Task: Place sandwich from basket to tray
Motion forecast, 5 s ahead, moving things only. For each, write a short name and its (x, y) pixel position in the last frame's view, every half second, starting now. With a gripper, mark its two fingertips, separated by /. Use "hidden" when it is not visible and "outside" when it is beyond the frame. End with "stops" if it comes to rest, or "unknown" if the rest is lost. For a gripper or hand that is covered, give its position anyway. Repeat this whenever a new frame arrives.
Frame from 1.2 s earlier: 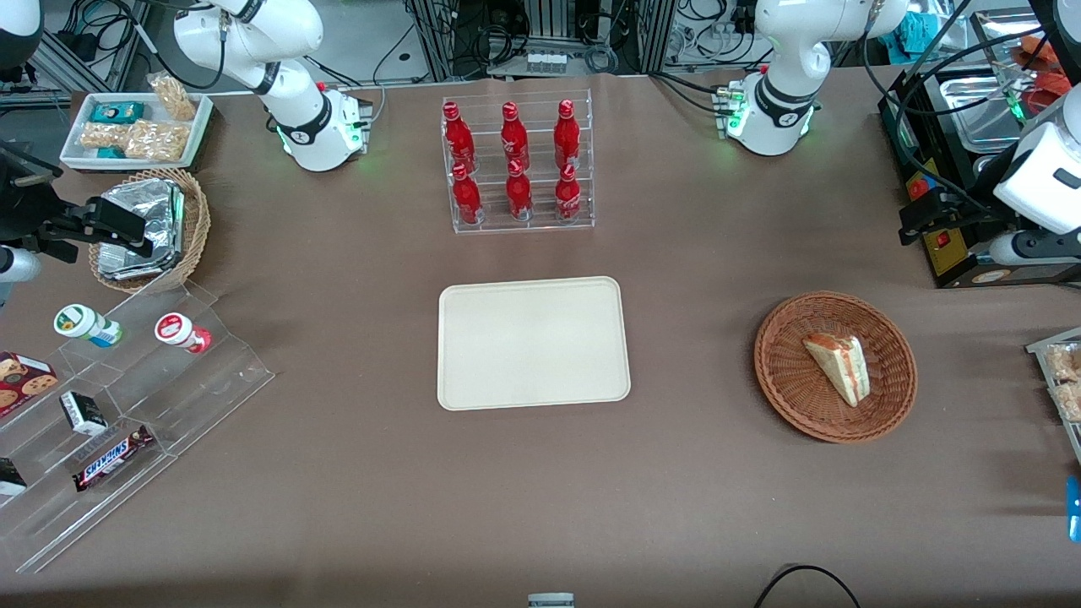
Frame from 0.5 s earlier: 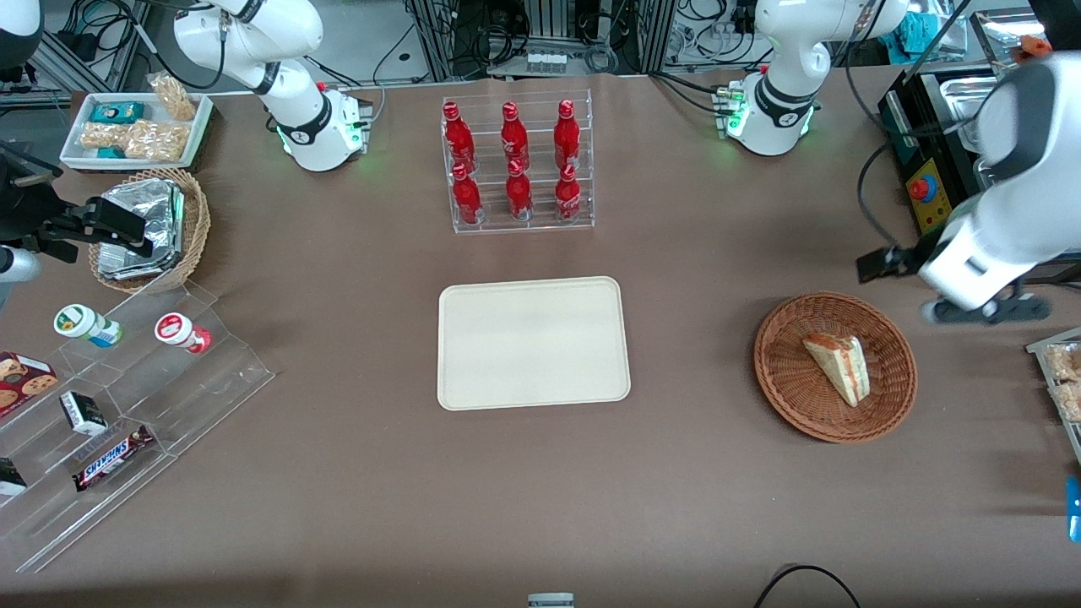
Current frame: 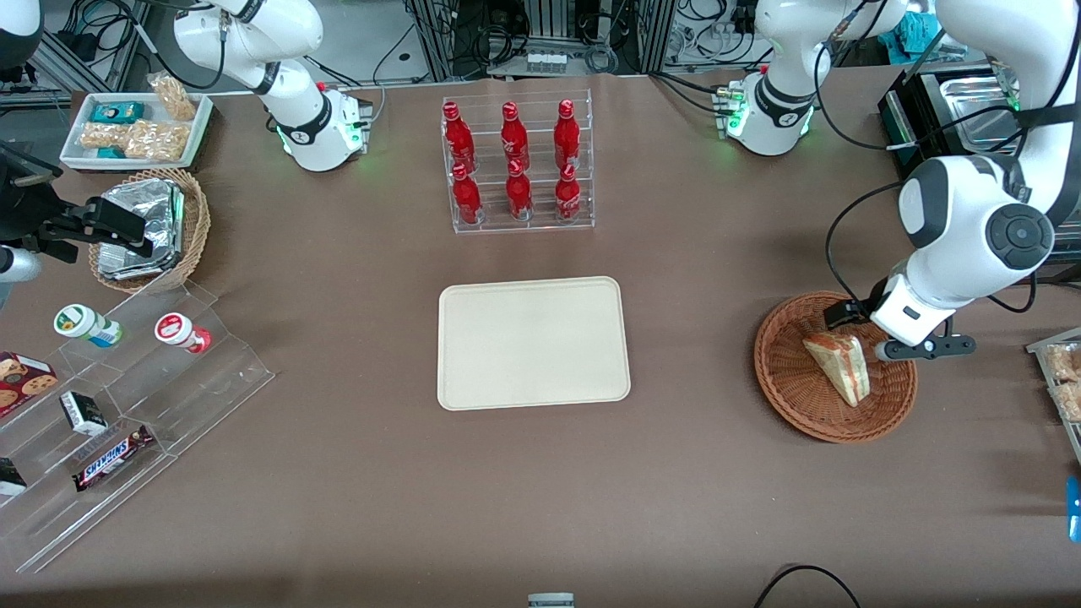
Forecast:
triangular sandwich: (840, 367) (840, 367) (839, 367) (813, 368) (708, 360) (602, 352) (540, 343) (532, 341) stops
gripper: (832, 326)/(882, 321) (830, 357)/(868, 335) (818, 368)/(849, 347) (826, 357)/(835, 351) (758, 332)/(766, 330) (604, 330)/(612, 330) (534, 324)/(541, 323) (522, 323)/(530, 323) (508, 321)/(537, 320) (538, 335)/(585, 327) (643, 348)/(694, 340)

